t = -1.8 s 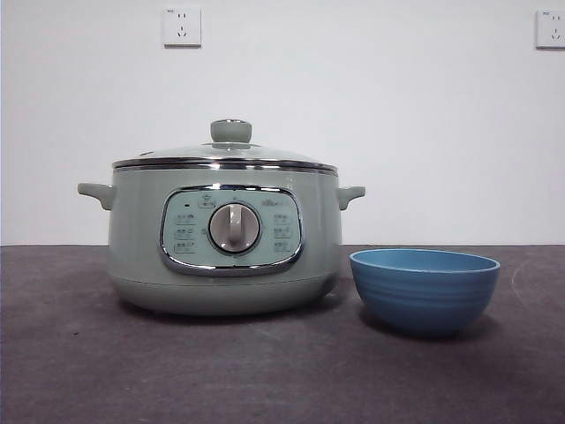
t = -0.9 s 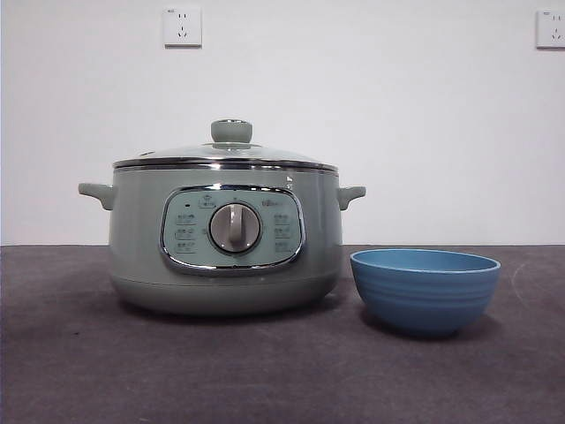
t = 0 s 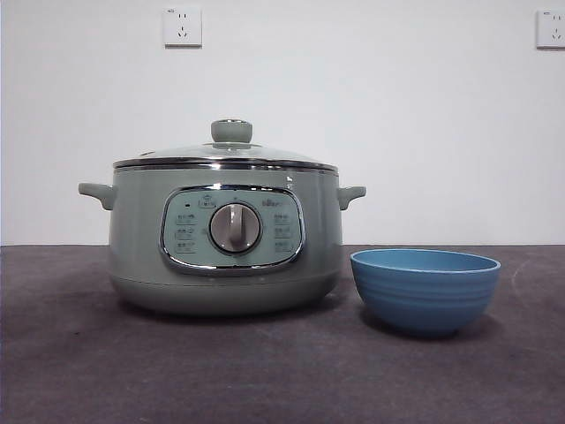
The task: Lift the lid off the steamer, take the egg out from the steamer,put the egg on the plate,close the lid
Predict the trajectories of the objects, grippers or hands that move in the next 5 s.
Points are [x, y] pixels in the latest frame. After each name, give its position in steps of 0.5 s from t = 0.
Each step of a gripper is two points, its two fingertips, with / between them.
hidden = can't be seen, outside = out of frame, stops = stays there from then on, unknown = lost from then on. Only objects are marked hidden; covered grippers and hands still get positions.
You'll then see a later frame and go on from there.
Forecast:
glass lid with green knob: [225, 153] [225, 153] [225, 153] [225, 153] [225, 153] [225, 153] [225, 149] [209, 74] hidden hidden hidden
left gripper: outside outside [150, 11]/[199, 0] [186, 81]/[238, 72] [212, 134]/[262, 129] [214, 143]/[253, 141] [215, 139]/[252, 137] [193, 59]/[236, 57] outside outside outside
right gripper: outside outside outside outside outside outside outside outside [358, 0]/[403, 39] [286, 47]/[343, 81] [201, 112]/[271, 137]

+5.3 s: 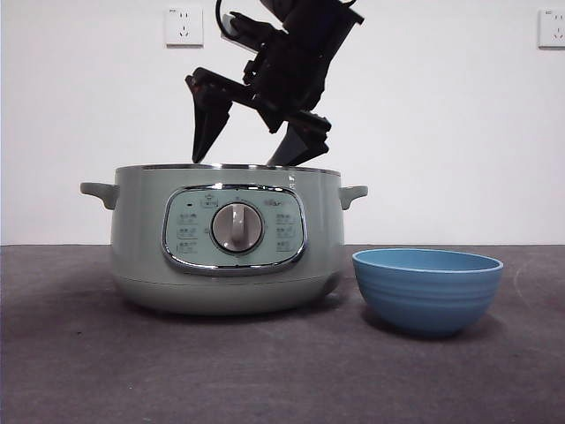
brown egg: hidden hidden hidden hidden hidden [429, 157] [413, 260] hidden hidden hidden hidden
right gripper: [195, 163]/[266, 167] [192, 213]/[259, 213] [201, 237]/[242, 237] outside outside [396, 168]/[437, 178] [381, 272]/[420, 278] [382, 296]/[419, 301] [379, 237]/[422, 244] [380, 150]/[421, 160] outside

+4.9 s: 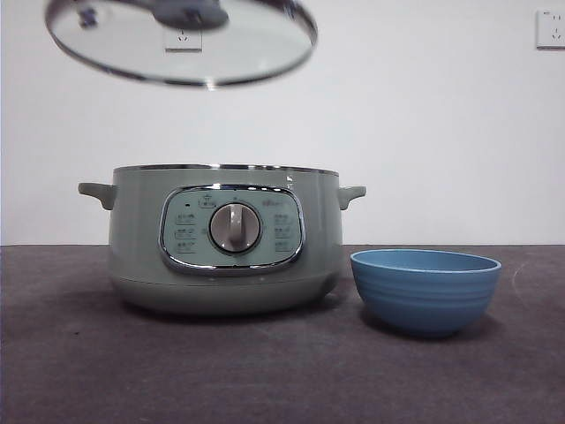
glass lid with green knob: [182, 32] [218, 116] [226, 143] [229, 152] stops
left gripper: outside [209, 94]/[249, 94] [217, 130]/[256, 131] [219, 143]/[257, 141] [214, 144]/[264, 140] [158, 44]/[215, 11] outside outside outside outside outside

